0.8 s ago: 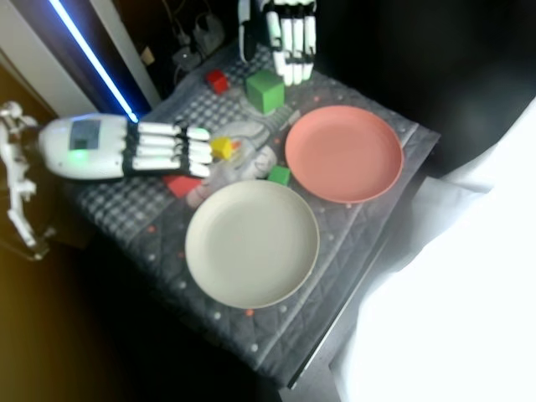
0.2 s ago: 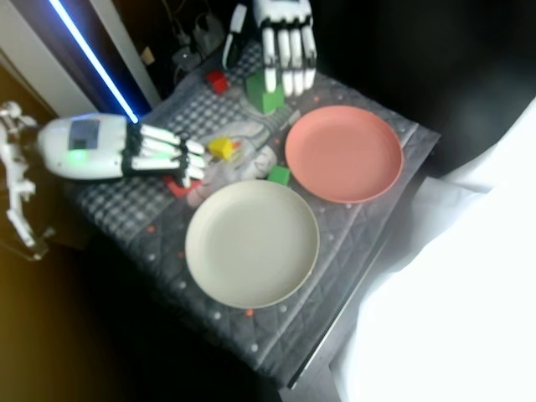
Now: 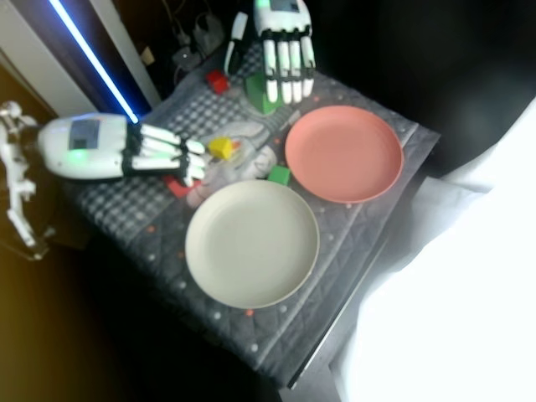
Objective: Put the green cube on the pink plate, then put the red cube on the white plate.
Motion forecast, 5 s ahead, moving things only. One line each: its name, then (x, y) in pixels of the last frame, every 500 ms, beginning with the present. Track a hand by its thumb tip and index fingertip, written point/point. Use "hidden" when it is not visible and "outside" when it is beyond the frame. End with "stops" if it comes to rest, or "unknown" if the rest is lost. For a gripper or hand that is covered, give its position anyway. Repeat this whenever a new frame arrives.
large green cube: (265, 90) (265, 90) (271, 88) (300, 74) (330, 87) (350, 125) (360, 144) (362, 148) stops
left robot hand: (163, 155)/(204, 150) (163, 155)/(203, 152) (163, 155)/(197, 148) (165, 156)/(197, 148) (166, 157)/(199, 149) (167, 158)/(199, 150) (167, 158)/(201, 149) (167, 156)/(204, 149) (168, 159)/(208, 152) (168, 166)/(205, 159) (164, 160)/(200, 154)
right robot hand: (228, 75)/(272, 100) (234, 85)/(275, 116) (249, 89)/(281, 112) (281, 80)/(318, 93) (309, 95)/(351, 106) (327, 130)/(368, 148) (318, 132)/(396, 155) (292, 99)/(382, 102) (269, 69)/(352, 49) (262, 61)/(338, 30) (265, 60)/(339, 28)

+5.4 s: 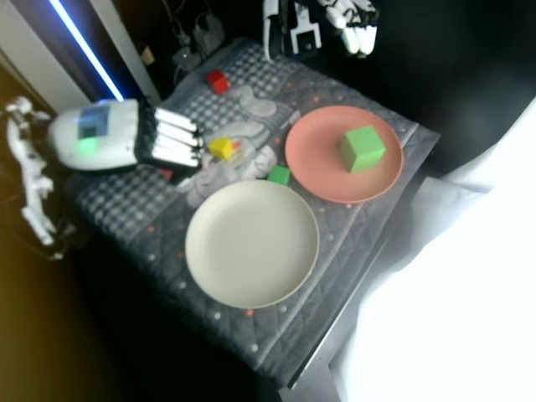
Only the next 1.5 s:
large red cube: (171, 160) (197, 185) (224, 210) (245, 229)
left robot hand: (158, 150)/(197, 143) (184, 174)/(225, 167) (210, 198)/(253, 192) (231, 217)/(276, 211)
right robot hand: (269, 59)/(342, 27) (264, 56)/(340, 28) (259, 52)/(339, 30) (255, 49)/(338, 31)

